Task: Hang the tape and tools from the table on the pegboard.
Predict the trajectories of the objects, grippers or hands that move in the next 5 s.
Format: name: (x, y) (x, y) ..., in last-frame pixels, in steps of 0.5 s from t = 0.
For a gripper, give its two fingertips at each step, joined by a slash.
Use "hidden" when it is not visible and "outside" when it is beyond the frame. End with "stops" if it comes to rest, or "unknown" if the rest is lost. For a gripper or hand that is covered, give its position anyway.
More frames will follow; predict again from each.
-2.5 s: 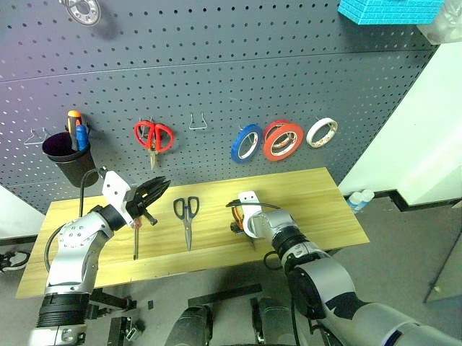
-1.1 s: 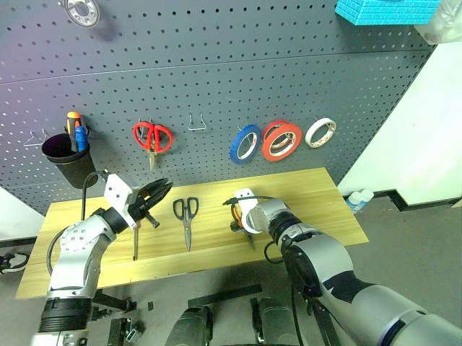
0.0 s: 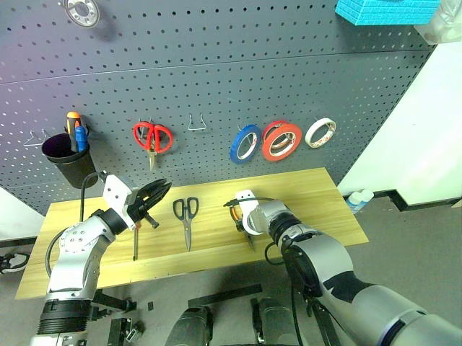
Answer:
orange and black pliers: (242, 223) (237, 214) (228, 192) (213, 144) (204, 80) (199, 70) (194, 59) (201, 70) (202, 90) (201, 112) (208, 115)
left gripper: (167, 179)/(172, 182) (165, 178)/(170, 181) (163, 175)/(168, 178) (156, 169)/(161, 172) (150, 161)/(156, 164) (147, 159)/(154, 163) (144, 158)/(152, 161) (143, 159)/(150, 161) (143, 159)/(149, 161) (142, 158)/(149, 161) (139, 161)/(146, 164)
right gripper: (240, 229)/(249, 227) (237, 224)/(245, 221) (229, 205)/(238, 202) (216, 162)/(225, 158) (201, 105)/(213, 102) (193, 93)/(205, 91) (186, 81)/(198, 81) (194, 90)/(205, 90) (195, 105)/(208, 104) (193, 121)/(210, 120) (195, 131)/(223, 118)

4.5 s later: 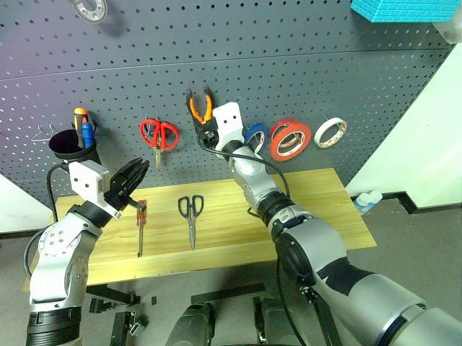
orange and black pliers: (201, 112) (208, 115) (209, 116) (213, 114) (218, 110) stops
blue-handled scissors: (191, 216) (192, 216) (192, 215) (194, 213) (196, 210) (199, 210) (199, 210) (196, 209) (193, 209) (194, 210) (189, 202)
red-handled screwdriver: (140, 227) (141, 226) (142, 225) (143, 222) stops
left gripper: (142, 158)/(149, 161) (139, 161)/(146, 164) (135, 166)/(142, 168) (143, 186)/(152, 189) (160, 214)/(174, 216) (180, 219)/(201, 220) (185, 218)/(207, 219) (187, 218)/(203, 219) (188, 218)/(199, 218) (190, 219)/(198, 219) (184, 209)/(191, 210)
right gripper: (193, 121)/(210, 120) (195, 131)/(223, 118) (202, 148)/(229, 124) (212, 183)/(233, 153) (224, 220)/(235, 188) (227, 218)/(239, 187) (232, 219)/(244, 188) (233, 225)/(245, 194) (235, 231)/(245, 199) (236, 234)/(246, 202) (237, 234)/(247, 202)

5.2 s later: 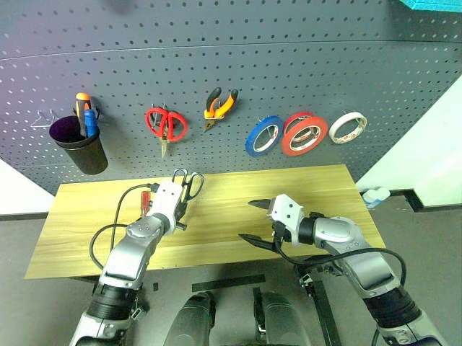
blue-handled scissors: (185, 196) (160, 164) (160, 157) (154, 146) (147, 142) (158, 140) (167, 139) (168, 139) (165, 136) (157, 135) (154, 134)
left gripper: (180, 203)/(186, 204) (158, 172)/(169, 174) (160, 168)/(171, 170) (157, 156)/(167, 159) (149, 154)/(160, 156) (145, 155)/(168, 158) (143, 156)/(174, 159) (120, 195)/(155, 197) (121, 202)/(156, 203) (126, 208)/(159, 209) (129, 209)/(161, 210)
right gripper: (238, 234)/(248, 203) (239, 226)/(249, 194) (248, 195)/(261, 159) (243, 204)/(255, 165) (244, 204)/(255, 164) (244, 201)/(255, 162) (244, 198)/(255, 159) (239, 207)/(251, 169) (235, 215)/(246, 179) (236, 221)/(248, 186) (237, 225)/(250, 190)

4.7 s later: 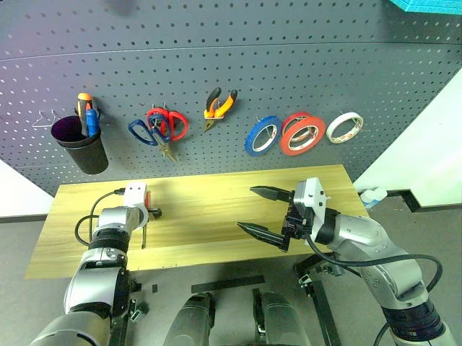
blue-handled scissors: (154, 135) (155, 134) (159, 134) (157, 135) (159, 133) (163, 133) (164, 133) (165, 133) (164, 134) (162, 135) (162, 138)
red-handled screwdriver: (145, 218) (145, 218) (143, 217) (139, 209) (140, 174) (94, 109) (42, 58) (39, 69) (78, 115) (95, 134) (99, 136)
left gripper: (128, 211)/(160, 212) (132, 208)/(159, 209) (141, 208)/(148, 208) (140, 198)/(148, 201) (136, 165)/(148, 169) (85, 99)/(100, 100) (30, 46)/(47, 43) (30, 64)/(48, 62) (37, 78)/(70, 82) (68, 98)/(106, 109) (100, 155)/(130, 171)
right gripper: (237, 223)/(250, 188) (238, 226)/(251, 191) (239, 224)/(253, 190) (239, 215)/(252, 181) (237, 207)/(247, 170) (240, 206)/(249, 168) (240, 208)/(249, 171) (240, 209)/(249, 172) (240, 209)/(250, 172) (241, 206)/(252, 171) (264, 211)/(280, 183)

